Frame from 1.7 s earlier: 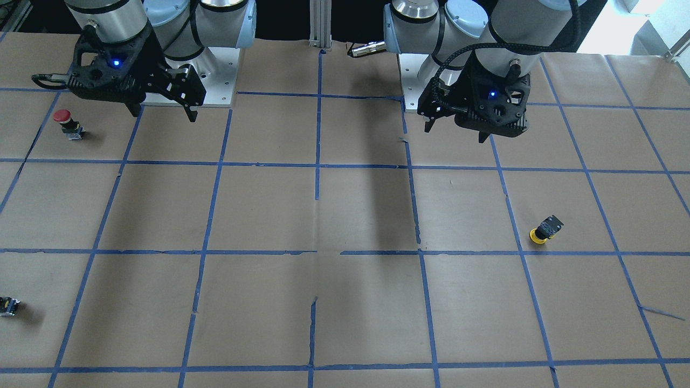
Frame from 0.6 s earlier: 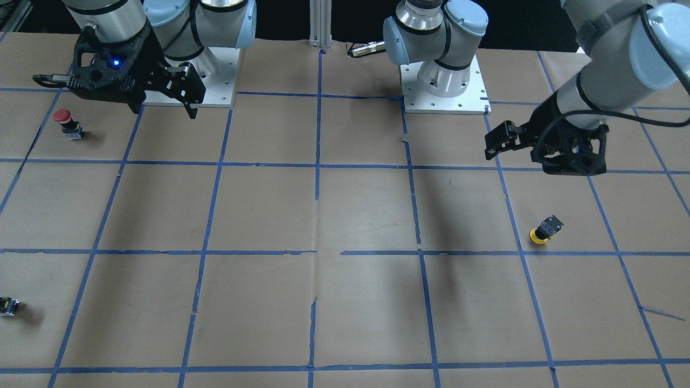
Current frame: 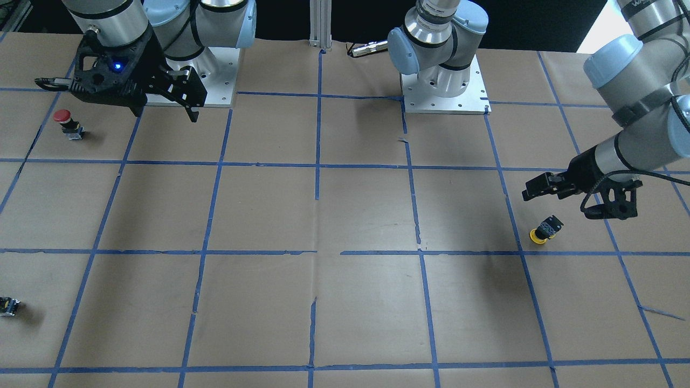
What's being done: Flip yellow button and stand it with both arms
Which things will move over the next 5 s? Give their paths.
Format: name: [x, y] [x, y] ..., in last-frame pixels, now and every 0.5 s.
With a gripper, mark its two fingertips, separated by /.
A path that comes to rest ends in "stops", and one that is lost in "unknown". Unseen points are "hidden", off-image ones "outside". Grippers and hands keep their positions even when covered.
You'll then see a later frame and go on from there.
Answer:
yellow push button: [547, 230] [547, 230] [547, 230] [546, 230] [545, 230] [536, 227] [469, 213] [371, 194] [301, 163] [259, 131] [246, 117]
robot's left gripper: [557, 199]/[526, 201] [558, 214]/[532, 217] [557, 219]/[534, 222] [556, 221]/[534, 224] [559, 225]/[537, 227] [552, 224]/[540, 226] [492, 211]/[482, 209] [384, 198]/[378, 192] [314, 168]/[313, 159] [273, 138]/[274, 128] [252, 116]/[254, 104]
robot's right gripper: [193, 118]/[143, 113] [194, 118]/[144, 114] [195, 118]/[145, 113] [197, 121]/[148, 117] [199, 121]/[150, 117] [199, 121]/[150, 117] [200, 120]/[151, 116] [217, 122]/[178, 120] [231, 122]/[206, 116] [242, 124]/[227, 114] [243, 125]/[230, 113]

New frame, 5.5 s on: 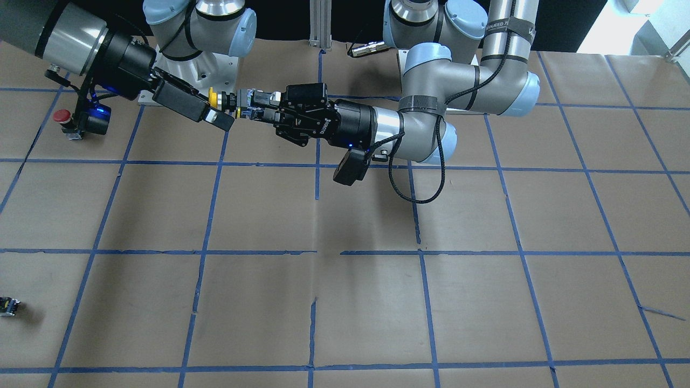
yellow push button: [235, 102] [235, 101] [236, 99] [236, 97] [217, 105] [196, 114] [160, 128] [99, 161] [55, 185] [43, 192] [31, 200]
robot's left gripper: [249, 112]/[251, 100] [249, 110]/[251, 98] [249, 109]/[251, 97] [248, 105]/[251, 91] [257, 118]/[262, 81] [287, 151]/[270, 115] [335, 188]/[300, 162] [394, 171]/[351, 159] [457, 150]/[409, 147] [468, 145]/[419, 144] [471, 144]/[421, 143]
robot's right gripper: [231, 124]/[221, 111] [233, 110]/[223, 98] [234, 107]/[225, 98] [233, 105]/[227, 99] [232, 105]/[227, 100] [205, 118]/[200, 113] [165, 130]/[154, 130] [111, 156]/[95, 161] [56, 188]/[38, 197] [37, 200]/[20, 210] [41, 201]/[24, 210]

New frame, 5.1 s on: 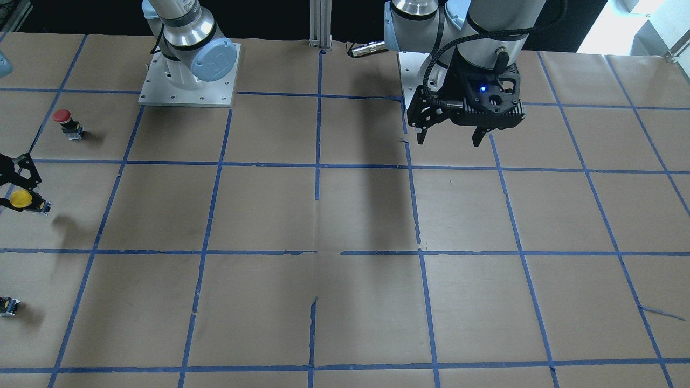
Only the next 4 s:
yellow push button: [29, 202] [38, 204] [41, 204] stops
robot's right gripper: [41, 202]/[24, 211] [48, 204]/[31, 214] [51, 203]/[34, 212] [51, 203]/[33, 212] [57, 195]/[17, 214] [42, 185]/outside [38, 168]/outside [97, 118]/[49, 117] [175, 98]/[125, 91]

